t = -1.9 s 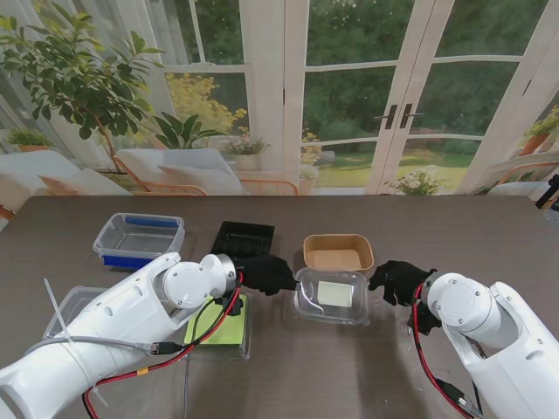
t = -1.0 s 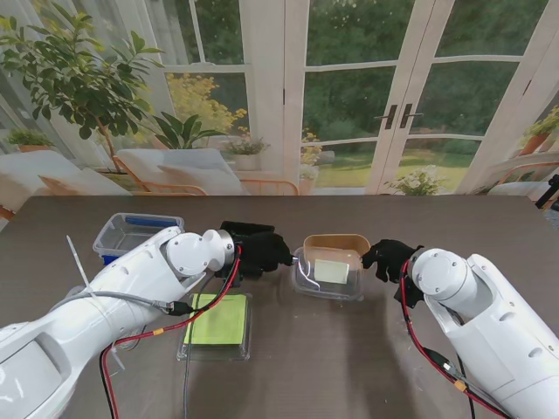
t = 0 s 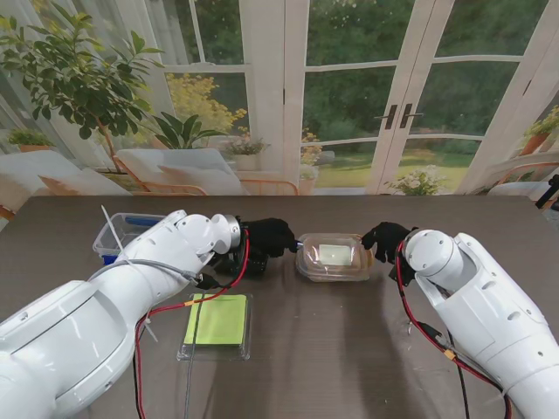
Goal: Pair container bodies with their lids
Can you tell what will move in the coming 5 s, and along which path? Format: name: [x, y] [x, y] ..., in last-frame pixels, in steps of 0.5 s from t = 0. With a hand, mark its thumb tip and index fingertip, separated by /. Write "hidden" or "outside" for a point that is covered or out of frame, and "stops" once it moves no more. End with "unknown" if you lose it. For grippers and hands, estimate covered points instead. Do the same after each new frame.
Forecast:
left robot hand: [300, 244]/[294, 250] [302, 244]/[296, 251] [305, 244]/[299, 251] [305, 247]/[299, 252] [303, 250]/[299, 252] [303, 252]/[300, 252] stops
right robot hand: [364, 240]/[366, 247] [362, 236]/[366, 243] [364, 234]/[368, 241] [365, 234]/[368, 241] [364, 234]/[366, 239] [365, 234]/[364, 236] [367, 236]/[365, 237] [367, 236]/[364, 237] [365, 237]/[363, 238] [369, 234]/[367, 234] [365, 237]/[365, 241]

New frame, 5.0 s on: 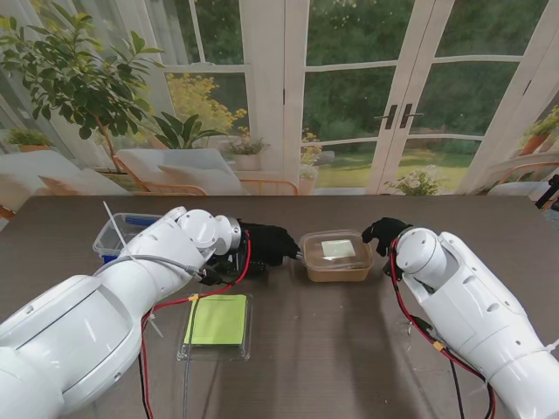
right robot hand: [365, 237]/[365, 241] [365, 238]/[364, 244] [367, 238]/[366, 244] [369, 237]/[369, 244] [372, 234]/[371, 237] [378, 237]/[376, 237] [376, 242]/[374, 244] [374, 242]/[373, 244] [374, 241]/[373, 244] [376, 241]/[375, 244] [379, 241]/[378, 243]

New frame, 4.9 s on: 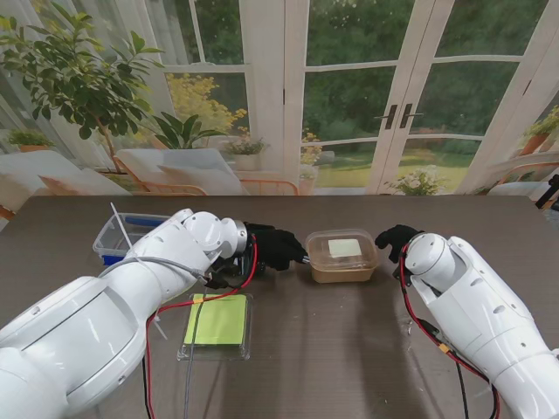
left robot hand: [308, 260]/[307, 254] [303, 260]/[300, 254] [303, 247]/[302, 240] [307, 250]/[307, 244] [308, 254]/[308, 248] [307, 255]/[307, 249] [306, 254]/[306, 248] [305, 253]/[305, 248] [306, 252]/[306, 247] [306, 252]/[306, 247] [308, 251]/[310, 247]
right robot hand: [378, 242]/[377, 244] [381, 237]/[379, 238] [372, 234]/[371, 240] [371, 242]/[371, 248] [372, 247]/[371, 253] [373, 249]/[372, 255] [374, 251]/[373, 258] stops

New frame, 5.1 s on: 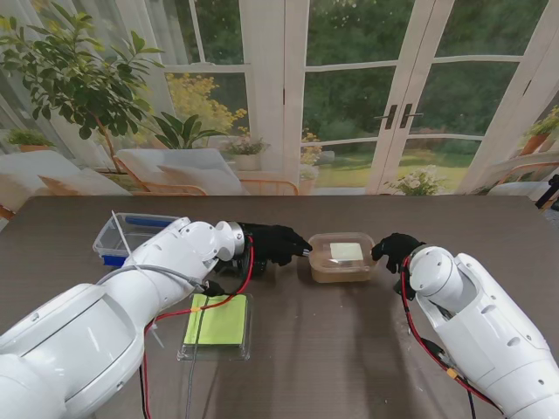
right robot hand: [374, 252]/[375, 259] [374, 253]/[374, 260] [374, 253]/[374, 260] [374, 253]/[374, 260] [374, 254]/[374, 261] [374, 254]/[374, 261] [371, 245]/[371, 250] [367, 236]/[366, 240] [362, 233]/[360, 236] [361, 234]/[359, 236] [358, 233]/[356, 239]

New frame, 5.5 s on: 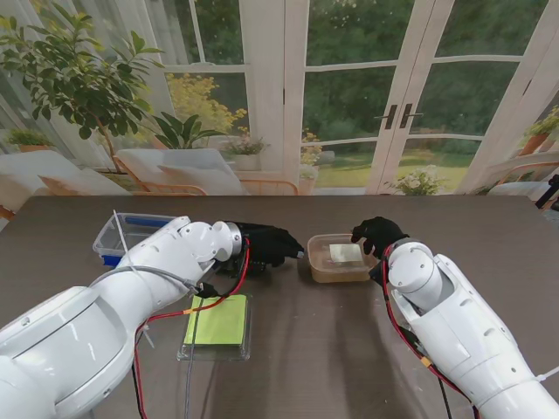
left robot hand: [302, 255]/[303, 250] [300, 257]/[301, 252] [297, 259]/[299, 254] [296, 260]/[298, 255] [296, 260]/[298, 255] [295, 260]/[296, 254] [285, 263]/[286, 255] [270, 270]/[271, 258] [258, 276]/[257, 261] [246, 280]/[242, 263] [234, 280]/[234, 261]
right robot hand: [355, 232]/[354, 241] [349, 248]/[350, 260] [345, 254]/[346, 266] [345, 256]/[345, 268] [345, 257]/[344, 268] [344, 253]/[343, 260] [343, 249]/[340, 253] [335, 255]/[330, 256] [324, 261]/[319, 261] [318, 274]/[312, 271] [316, 275]/[310, 272]

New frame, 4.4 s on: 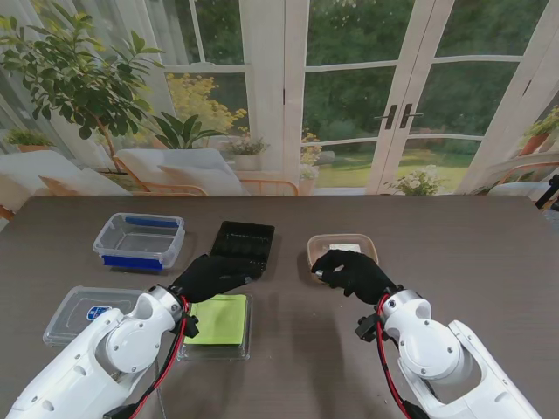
left robot hand: [249, 279]/[244, 264] [234, 281]/[234, 262] [232, 277]/[236, 257] [229, 272]/[237, 251] [229, 273]/[237, 254] [231, 275]/[236, 256] [233, 278]/[236, 258] [229, 281]/[233, 260] [226, 284]/[228, 260] [225, 290]/[217, 266] [217, 303]/[208, 284]
right robot hand: [318, 273]/[313, 271] [316, 275]/[310, 272] [316, 274]/[310, 272] [316, 273]/[310, 272] [316, 274]/[310, 272] [316, 275]/[309, 273] [314, 277]/[308, 275] [313, 281]/[306, 279] [311, 285]/[304, 284] [306, 291]/[299, 286] [294, 298]/[287, 289]

